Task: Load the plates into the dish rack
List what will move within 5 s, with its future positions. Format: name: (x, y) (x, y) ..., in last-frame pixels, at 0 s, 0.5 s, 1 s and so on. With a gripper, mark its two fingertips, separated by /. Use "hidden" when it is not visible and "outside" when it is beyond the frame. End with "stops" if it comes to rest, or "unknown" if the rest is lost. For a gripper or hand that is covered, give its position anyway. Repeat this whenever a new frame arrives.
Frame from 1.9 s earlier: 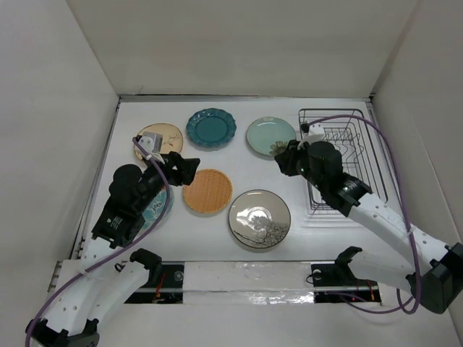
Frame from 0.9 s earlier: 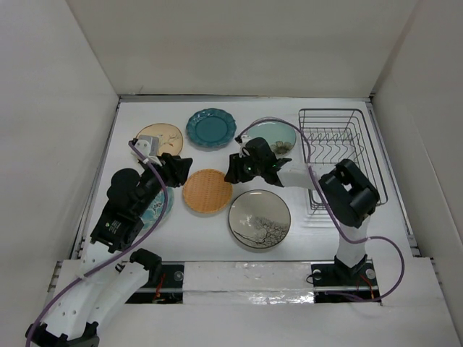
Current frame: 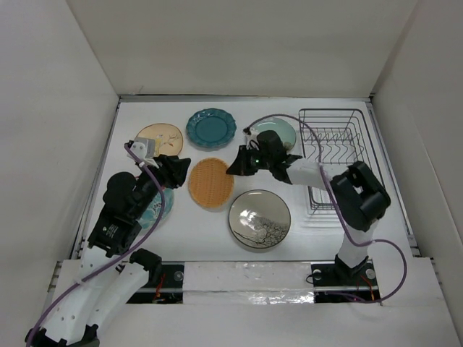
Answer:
orange woven plate: (211, 183) (327, 120) (366, 119) (368, 126) (359, 138) (358, 139) (358, 139) (358, 139) (358, 139) (358, 139) hidden
red and teal floral plate: (145, 202) (145, 202) (145, 202) (145, 202) (145, 202) (145, 202) (145, 202) (145, 202) (142, 204) (169, 182) (319, 102)
robot's left gripper: (178, 156)/(189, 158) (180, 158)/(190, 161) (175, 162)/(189, 169) (174, 164)/(189, 174) (172, 164)/(188, 174) (174, 165)/(186, 171) (180, 163)/(182, 164) (177, 160)/(185, 162) (177, 160)/(186, 162) (172, 159)/(183, 162) (171, 160)/(183, 164)
robot's right gripper: (227, 172)/(227, 172) (345, 109)/(345, 109) (383, 123)/(383, 123) (385, 125)/(385, 125) (374, 133)/(375, 133) (361, 110)/(366, 112) (224, 154)/(224, 154) (165, 186)/(175, 185) (163, 196)/(163, 196) (183, 181)/(183, 181) (336, 106)/(336, 107)

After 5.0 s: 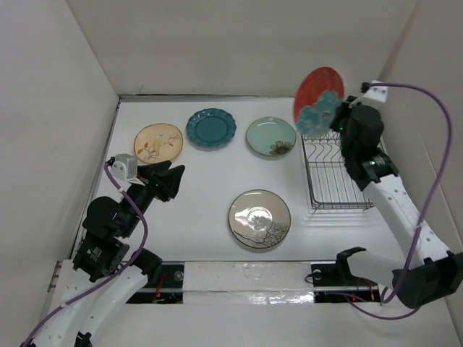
red and teal floral plate: (319, 102) (350, 112) (350, 118) (356, 118) (353, 129) (352, 135) stops
robot's left gripper: (171, 160)/(183, 164) (173, 161)/(185, 166) (172, 162)/(185, 166) (172, 162)/(185, 166) (172, 162)/(185, 166) (173, 162)/(185, 166) (181, 161)/(183, 162) (177, 160)/(186, 162) stops
robot's right gripper: (336, 106)/(337, 107) (369, 104)/(370, 104) (369, 109)/(369, 109) (380, 107)/(381, 107) (365, 125)/(365, 125) (359, 118)/(375, 123) (267, 124)/(267, 124) (223, 143)/(231, 149) (221, 139)/(226, 148) (220, 141)/(221, 141) (230, 140)/(230, 141)

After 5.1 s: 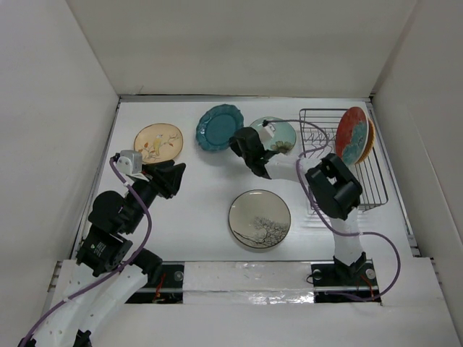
dark teal scalloped plate: (220, 128) (331, 77) (354, 111) (349, 123) (350, 130) (346, 136) stops
grey plate with tree pattern: (259, 219) (259, 219) (259, 219) (259, 219) (259, 219) (259, 219) (259, 219) (259, 219) (259, 219) (252, 215) (237, 214)
robot's left gripper: (175, 160)/(184, 163) (172, 161)/(182, 164) (171, 161)/(181, 164) (171, 161)/(181, 164) (172, 160)/(183, 163) (175, 160)/(186, 162) (185, 161)/(190, 163) stops
robot's right gripper: (233, 137)/(234, 138) (341, 90)/(342, 90) (372, 111)/(373, 111) (364, 117)/(365, 117) (361, 121)/(363, 121) (344, 135)/(354, 136) (314, 139)/(314, 139) (273, 221)/(284, 223) (281, 228)/(294, 237) (271, 229)/(273, 232) (256, 224)/(256, 224)

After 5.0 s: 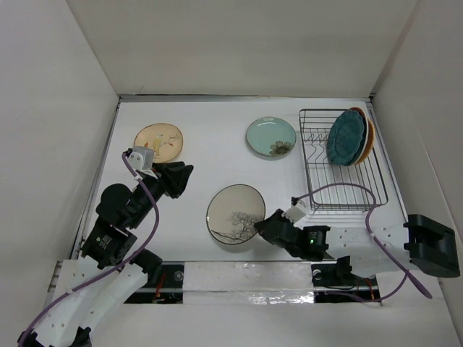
grey plate with tree pattern: (236, 214) (267, 155) (316, 132) (349, 118) (337, 135) stops
light green flower plate: (271, 137) (271, 137) (271, 137) (271, 137) (271, 137) (271, 137) (271, 137) (271, 137) (271, 137) (262, 145) (249, 151)
robot's left gripper: (185, 162)/(192, 165) (184, 162)/(192, 165) (183, 162)/(191, 165) (183, 162)/(191, 165) (184, 162)/(192, 165) (192, 161)/(198, 163) (228, 146)/(230, 145) (239, 149)/(250, 144) (248, 142)/(255, 137) (250, 144)/(251, 143) (226, 152)/(227, 150)
robot's right gripper: (256, 224)/(256, 224) (289, 163)/(289, 163) (364, 115)/(364, 115) (364, 120)/(364, 120) (349, 138)/(349, 138) (332, 138)/(351, 143) (321, 132)/(321, 132) (284, 160)/(293, 159) (284, 160)/(292, 159) (283, 161)/(292, 160) (274, 161)/(292, 161)

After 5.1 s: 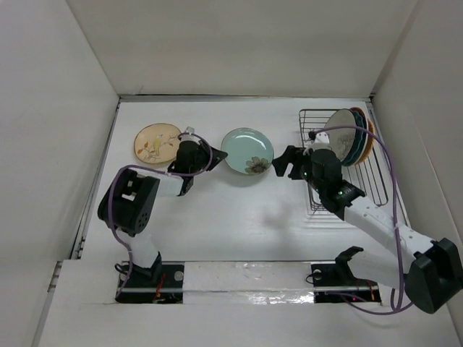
light green flower plate: (247, 151) (245, 142) (247, 155) (245, 155) (269, 140) (323, 121) (334, 125) (331, 132) (328, 140) stops
robot's left gripper: (225, 153)/(226, 151) (218, 145)/(220, 144) (220, 154)/(221, 153) (218, 154)/(219, 154) (199, 146)/(212, 144) (170, 157)/(187, 159) (172, 164)/(189, 167) (172, 164)/(189, 167) (173, 164)/(190, 167) (178, 163)/(183, 163) (185, 158)/(195, 153)
robot's right gripper: (273, 160)/(292, 160) (270, 147)/(288, 148) (266, 145)/(269, 145) (256, 153)/(258, 152) (275, 141)/(277, 140) (340, 120)/(344, 121) (348, 122)/(352, 122) (336, 128)/(340, 128) (324, 135)/(338, 135) (302, 113)/(321, 114) (254, 156)/(254, 156)

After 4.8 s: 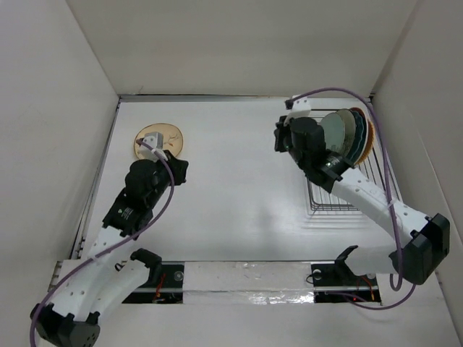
beige bird plate: (158, 143) (158, 143) (158, 143) (161, 140) (167, 146) (184, 149) (197, 152) (205, 157) (286, 120) (321, 120) (330, 129)
robot's left gripper: (185, 162)/(187, 161) (172, 156)/(182, 145) (142, 173)/(147, 160) (150, 158)/(152, 153) (154, 161)/(154, 159) (168, 159)/(168, 158) (177, 166)/(178, 165) (180, 169)/(183, 164) (180, 156)/(191, 152) (203, 162)/(218, 169) (196, 163)/(214, 169)
robot's right gripper: (276, 130)/(276, 130) (253, 164)/(261, 161) (251, 163)/(262, 159) (252, 163)/(263, 159) (245, 166)/(263, 160) (225, 151)/(243, 149) (213, 149)/(224, 148) (219, 150)/(220, 150) (305, 107)/(307, 107) (339, 124)/(343, 125) (344, 118)/(348, 118)

